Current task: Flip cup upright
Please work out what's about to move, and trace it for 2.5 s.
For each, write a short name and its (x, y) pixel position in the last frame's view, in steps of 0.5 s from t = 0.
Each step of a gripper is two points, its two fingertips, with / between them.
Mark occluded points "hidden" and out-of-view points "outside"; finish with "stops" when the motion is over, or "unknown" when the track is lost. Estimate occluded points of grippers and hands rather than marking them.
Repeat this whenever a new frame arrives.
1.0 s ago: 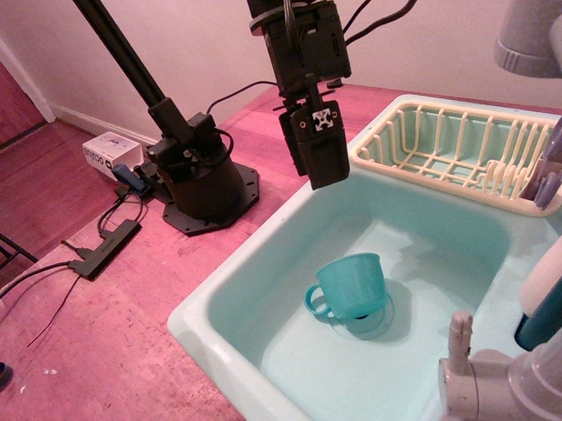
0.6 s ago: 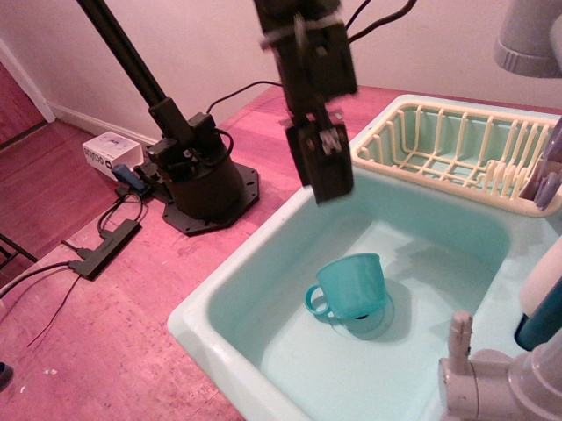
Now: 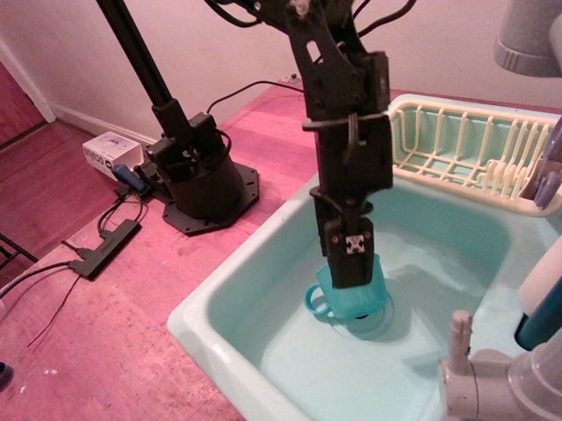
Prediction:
teal plastic cup: (350, 287) (353, 294) (370, 299) stops
black robot gripper: (353, 285)/(335, 254) (337, 315)/(327, 288) (345, 328)/(334, 305) (342, 329)/(331, 295) (339, 330)/(328, 284) (335, 330)/(325, 274)

